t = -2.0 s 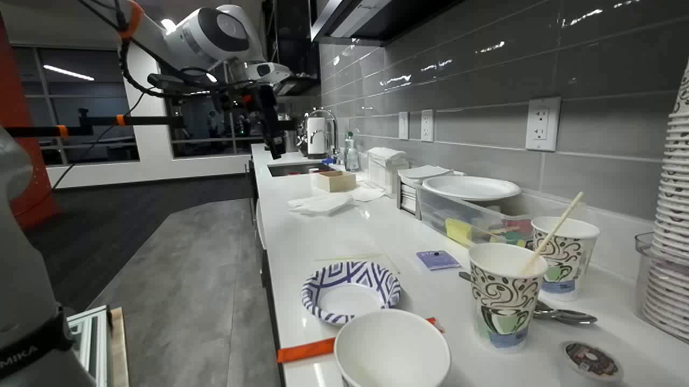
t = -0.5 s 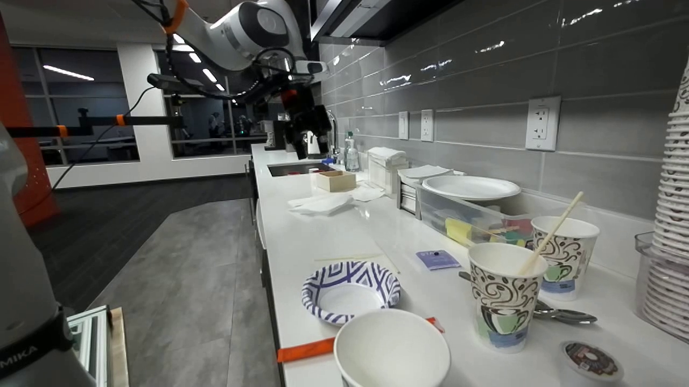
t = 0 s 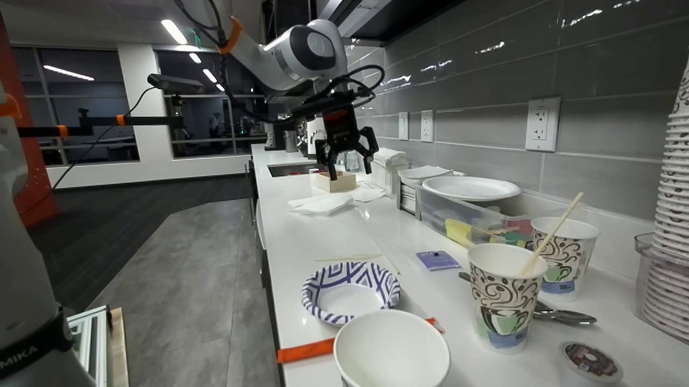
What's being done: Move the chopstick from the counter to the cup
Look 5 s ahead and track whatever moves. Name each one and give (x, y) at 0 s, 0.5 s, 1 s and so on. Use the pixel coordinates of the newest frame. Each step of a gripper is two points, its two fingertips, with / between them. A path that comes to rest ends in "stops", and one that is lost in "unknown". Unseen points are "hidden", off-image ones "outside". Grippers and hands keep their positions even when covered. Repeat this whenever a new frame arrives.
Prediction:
wooden chopstick: (386, 256) (386, 256) (386, 256) (386, 256) (386, 256) (386, 256) (386, 256) (386, 256) (388, 255) (383, 238) (379, 213)
gripper: (369, 173)/(336, 180) (383, 201)/(347, 206) (386, 206)/(349, 210) (383, 207)/(347, 211) (373, 218)/(338, 217) (378, 222)/(344, 223) (384, 227)/(351, 230) (385, 236)/(364, 238) (377, 239)/(374, 239) (373, 231)/(371, 232) (376, 199)/(374, 199)

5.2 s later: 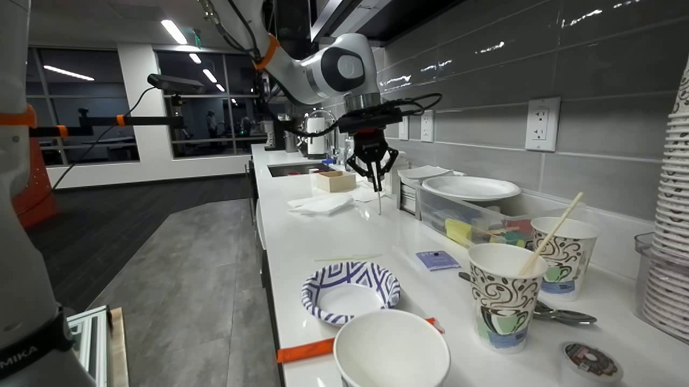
wooden chopstick: (379, 201) (380, 197) (386, 188) (412, 180) (437, 173) (465, 167) (482, 170) (488, 169) (502, 159) (528, 167) (544, 201)
gripper: (380, 191)/(378, 191) (385, 187)/(382, 187) (394, 175)/(392, 175) (432, 146)/(429, 147) (464, 136)/(461, 136) (494, 126)/(490, 126) (518, 125)/(514, 125) (519, 125)/(515, 125) (531, 109)/(527, 109) (566, 103)/(561, 103) (580, 136)/(575, 135)

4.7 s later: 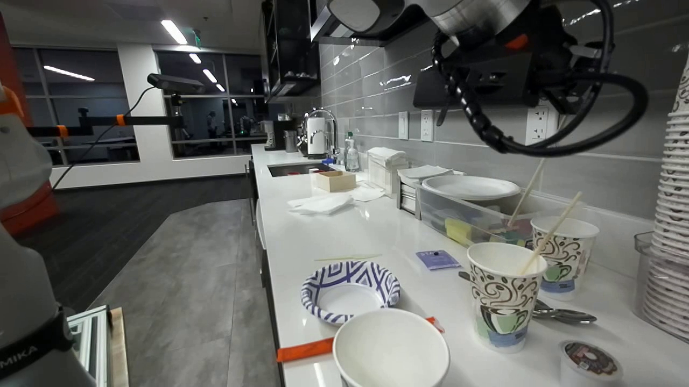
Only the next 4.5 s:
wooden chopstick: (537, 173) (546, 213) (532, 236) (524, 250) (518, 258) (511, 250) (509, 246) stops
gripper: (574, 110)/(569, 110) (582, 148)/(576, 147) (569, 175)/(564, 174) (553, 198)/(548, 197) (550, 208)/(545, 207) (556, 215)/(526, 208) (562, 184)/(490, 178) (553, 160)/(471, 166) (489, 154)/(414, 165) (364, 103)/(330, 110)

